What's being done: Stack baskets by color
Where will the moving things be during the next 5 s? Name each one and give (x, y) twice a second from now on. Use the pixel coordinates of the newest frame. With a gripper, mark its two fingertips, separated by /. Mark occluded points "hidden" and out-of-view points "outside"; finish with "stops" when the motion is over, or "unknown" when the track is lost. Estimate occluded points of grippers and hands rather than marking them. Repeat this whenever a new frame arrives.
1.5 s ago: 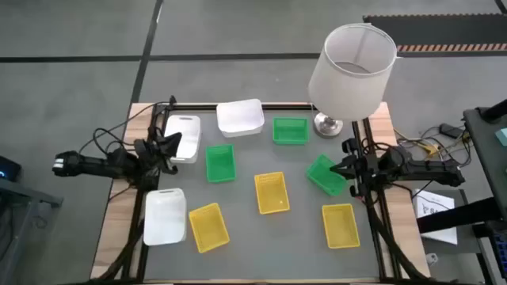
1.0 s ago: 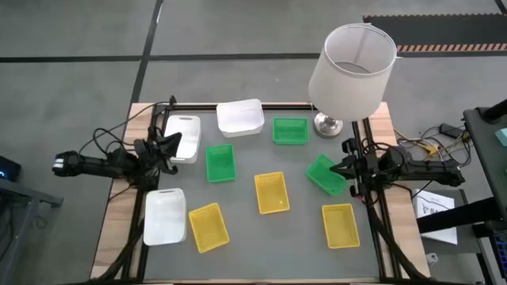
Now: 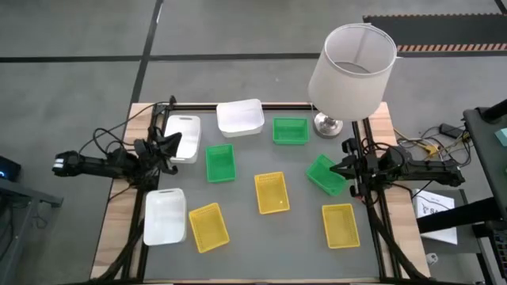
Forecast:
robot's left gripper: (184, 135)/(184, 135) (184, 135)/(184, 135) (184, 135)/(184, 135) (184, 135)/(184, 135) (182, 135)/(182, 135) (192, 142)/(192, 142) (202, 142)/(202, 142) (208, 146)/(208, 147) (193, 157)/(193, 157) (187, 167)/(187, 167) (187, 168)/(187, 168)
robot's right gripper: (323, 171)/(323, 171) (323, 171)/(323, 171) (322, 168)/(322, 168) (321, 164)/(321, 164) (321, 151)/(321, 151) (321, 145)/(321, 145) (317, 149)/(317, 149) (288, 158)/(288, 158) (254, 160)/(254, 160) (236, 142)/(236, 142) (240, 128)/(240, 127)

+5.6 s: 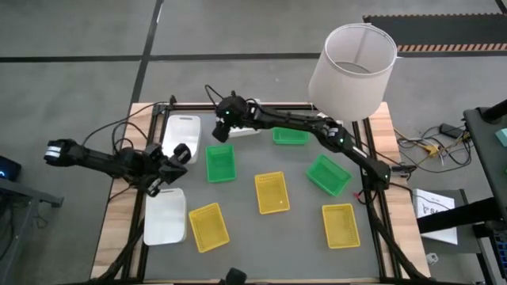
white basket: (240, 117) (240, 117) (240, 117) (240, 117) (233, 114) (224, 109) (202, 120) (187, 127) stops
robot's left gripper: (184, 170)/(184, 171) (169, 168)/(169, 168) (169, 168)/(169, 168) (169, 167)/(169, 168) (169, 167)/(169, 167) (169, 167)/(169, 167) (162, 164)/(162, 164) (160, 164)/(160, 164) (160, 165)/(160, 165) (160, 165)/(160, 166) (167, 164)/(166, 164)
robot's right gripper: (217, 120)/(222, 113) (216, 118)/(222, 113) (218, 126)/(224, 120) (217, 125)/(222, 120) (220, 126)/(221, 125) (215, 129)/(215, 129) (193, 148)/(193, 148) (185, 157)/(185, 157) (186, 151)/(186, 150) (189, 155)/(188, 149) (212, 159)/(210, 153)

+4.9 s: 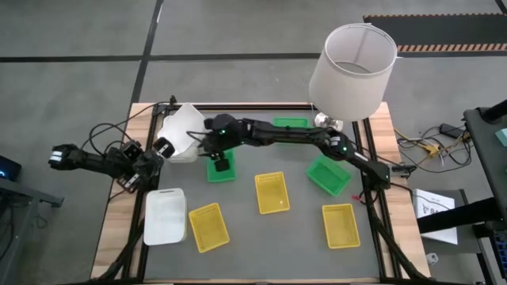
white basket: (185, 129) (185, 129) (185, 129) (185, 129) (185, 129) (185, 129) (185, 127) (188, 115) (183, 119) (175, 126) (172, 128)
robot's left gripper: (162, 165)/(161, 165) (201, 157)/(201, 157) (200, 161)/(200, 161) (178, 155)/(178, 156) (176, 151)/(175, 160) (176, 150)/(175, 159) (177, 154)/(177, 154) (191, 146)/(191, 146) (201, 155)/(201, 155) (189, 141)/(189, 141) (186, 140)/(186, 140)
robot's right gripper: (202, 154)/(201, 148) (244, 193)/(242, 190) (266, 198)/(265, 194) (272, 197)/(271, 194) (274, 198)/(273, 195) (274, 198)/(273, 195) (274, 198)/(273, 195) (278, 198)/(277, 195) (296, 194)/(295, 192) (305, 192)/(304, 189) (306, 192)/(305, 189)

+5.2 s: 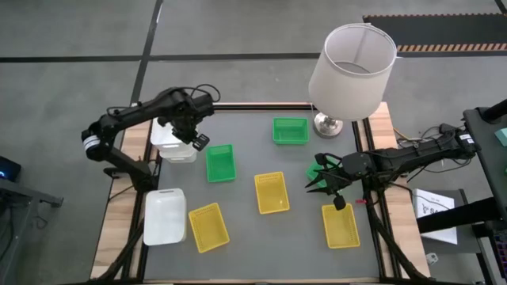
white basket: (173, 128) (174, 130) (175, 132) (177, 134) stops
robot's left gripper: (187, 141)/(187, 141) (190, 143)/(190, 143) (189, 147)/(189, 147) (186, 148)/(189, 150) (214, 144)/(217, 149) (247, 175)/(247, 182) (248, 175)/(248, 182) (252, 179)/(252, 186) (253, 181)/(254, 188) (254, 180)/(255, 187) (250, 177)/(251, 184)
robot's right gripper: (306, 192)/(305, 189) (306, 192)/(305, 189) (306, 192)/(305, 189) (306, 192)/(305, 189) (303, 192)/(302, 189) (292, 193)/(291, 190) (294, 190)/(293, 186) (293, 179)/(293, 176) (292, 177)/(292, 171) (290, 178)/(291, 168) (286, 180)/(289, 174)

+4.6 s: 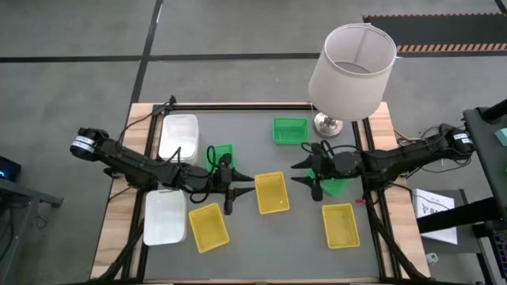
yellow basket: (272, 192) (272, 192) (272, 192) (274, 196) (277, 200) (293, 210) (318, 226) (338, 226) (340, 224) stops
robot's left gripper: (254, 180)/(254, 187) (250, 175)/(250, 183) (244, 160)/(246, 167) stops
robot's right gripper: (290, 178)/(291, 169) (287, 179)/(292, 173) (278, 186)/(285, 181) (279, 187)/(286, 182) (282, 184)/(282, 184) (287, 194)/(287, 194) (326, 209)/(327, 209) (349, 212)/(349, 212) (347, 211)/(348, 211) (348, 212)/(352, 211) (323, 205)/(324, 204)

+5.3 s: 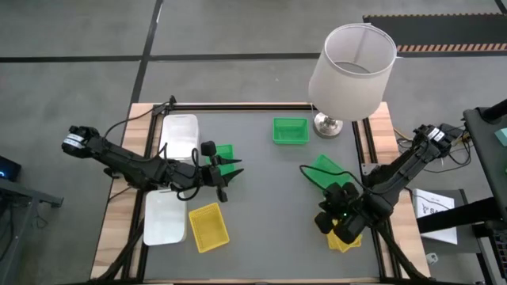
robot's right gripper: (320, 205)/(320, 205) (319, 208)/(319, 208) (324, 210)/(324, 210) (323, 205)/(323, 205) (312, 184)/(313, 182) (309, 173)/(315, 167) (309, 175)/(315, 169) (310, 177)/(317, 170) (313, 184)/(319, 177) (314, 186)/(321, 179) (314, 187)/(317, 183)

